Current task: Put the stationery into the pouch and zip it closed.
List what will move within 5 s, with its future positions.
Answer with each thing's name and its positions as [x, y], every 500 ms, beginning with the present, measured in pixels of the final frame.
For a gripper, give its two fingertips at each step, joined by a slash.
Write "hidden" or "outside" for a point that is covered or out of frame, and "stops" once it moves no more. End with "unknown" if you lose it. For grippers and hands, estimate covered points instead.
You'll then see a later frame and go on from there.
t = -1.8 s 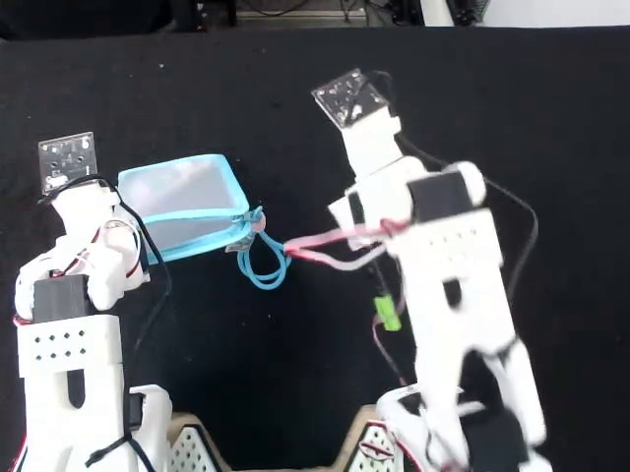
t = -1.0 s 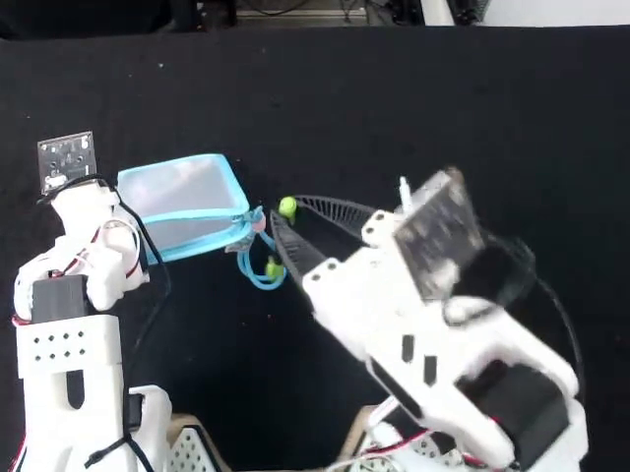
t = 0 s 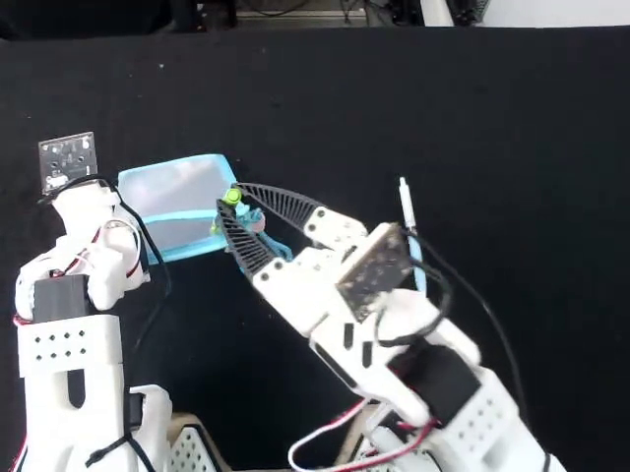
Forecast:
green and black pen: [224, 212] [213, 214] [195, 235] [190, 231] [182, 220] [172, 205] stops
right gripper: [218, 201]/[234, 184] [209, 210]/[223, 196] [200, 246]/[213, 230] [196, 242]/[209, 226] [203, 246]/[219, 228] [262, 227]/[281, 212] [340, 189]/[361, 183] [352, 191]/[371, 186] [348, 190]/[366, 186] [343, 186]/[360, 182] [350, 187]/[368, 183]

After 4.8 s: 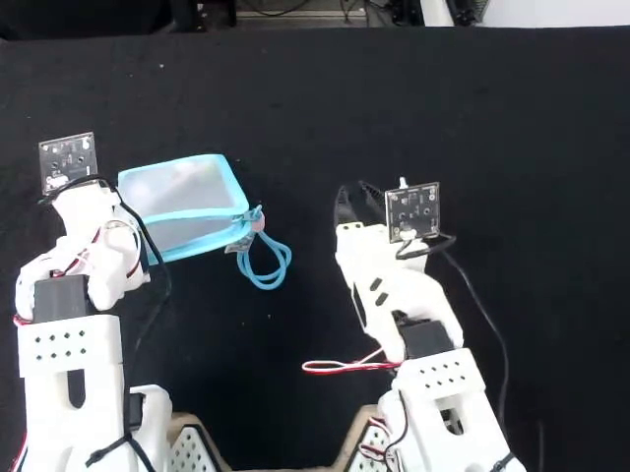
white and light blue pen: [413, 237] [413, 237] hidden hidden hidden hidden [413, 237] [413, 237] [412, 237] [408, 239] [398, 243]
right gripper: [343, 186]/[359, 181] [362, 190]/[380, 186] [358, 185]/[378, 182] [353, 200]/[373, 197] [352, 200]/[373, 198] [358, 197]/[380, 196] [374, 191]/[396, 192] [389, 191]/[411, 193] [395, 194]/[414, 195] [396, 195]/[411, 196] [390, 195]/[403, 195]

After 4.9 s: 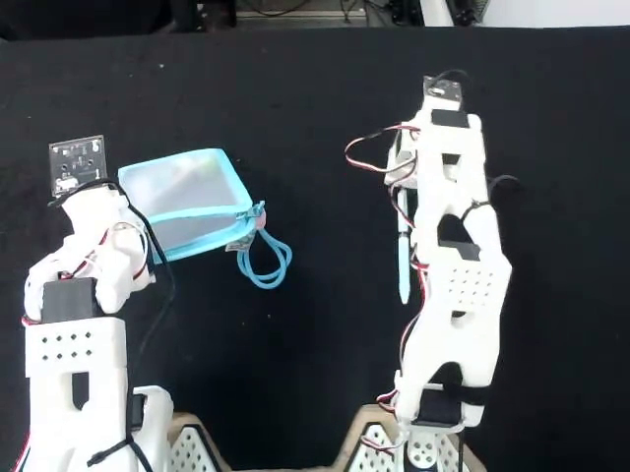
white and light blue pen: [404, 241] [380, 249] [381, 241] [384, 236] [387, 231] [384, 242] [379, 266] [376, 270] stops
right gripper: [397, 195]/[409, 196] [369, 195]/[382, 193] [371, 189]/[386, 187] [373, 184]/[389, 182] [376, 180]/[392, 177] [369, 189]/[385, 186] [357, 205]/[375, 202] [353, 211]/[372, 207] [352, 218]/[373, 212] [355, 227]/[376, 221] [358, 240]/[379, 234]

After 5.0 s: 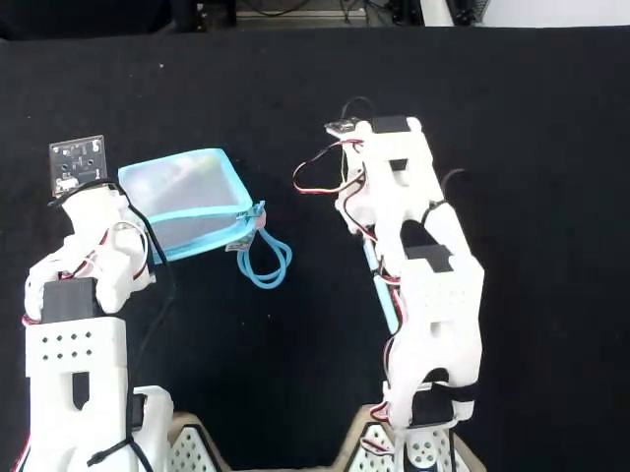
white and light blue pen: [375, 271] [375, 271] [374, 269] [376, 256] [346, 255] [296, 252] [259, 239] [243, 220] [229, 204] [213, 200] [201, 206]
right gripper: [358, 240]/[379, 234] [359, 239]/[374, 234] [358, 239]/[371, 235] [363, 224]/[377, 220] [326, 219]/[341, 213] [269, 226]/[285, 214] [228, 224]/[244, 208] [211, 203]/[226, 185] [199, 185]/[215, 167] [186, 184]/[201, 167] [187, 199]/[201, 182]

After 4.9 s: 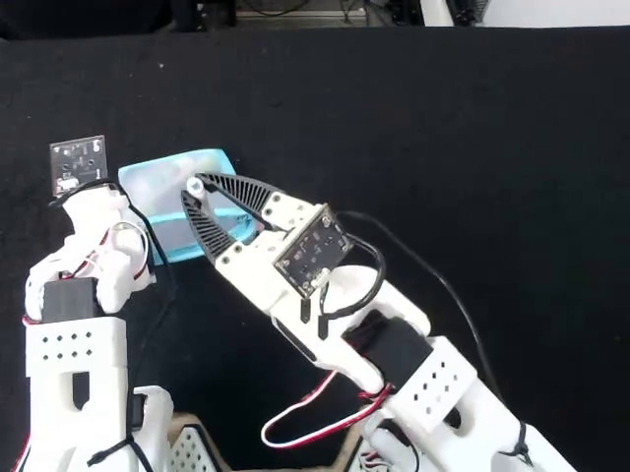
white and light blue pen: [202, 202] [200, 222] [195, 222] [187, 213] [180, 199] [180, 199] [180, 199] [180, 199] [181, 202] [183, 199] [191, 201]
right gripper: [182, 191]/[196, 174] [209, 232]/[219, 215] [210, 241]/[221, 225] [208, 251]/[221, 231] [217, 254]/[233, 232] [239, 250]/[256, 230] [240, 247]/[258, 226] [235, 244]/[254, 224] [233, 245]/[246, 231] [252, 232]/[261, 222] [240, 250]/[248, 239]

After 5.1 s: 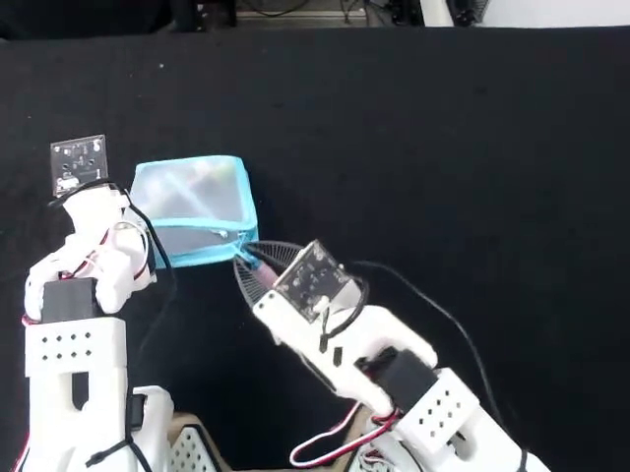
right gripper: [235, 256]/[244, 244] [217, 267]/[224, 259] [219, 264]/[240, 232] [233, 259]/[253, 230] [247, 254]/[266, 227] [250, 249]/[268, 226] [250, 246]/[265, 227] [252, 244]/[264, 229] [254, 241]/[263, 230] [245, 245]/[254, 231] [237, 250]/[246, 233]

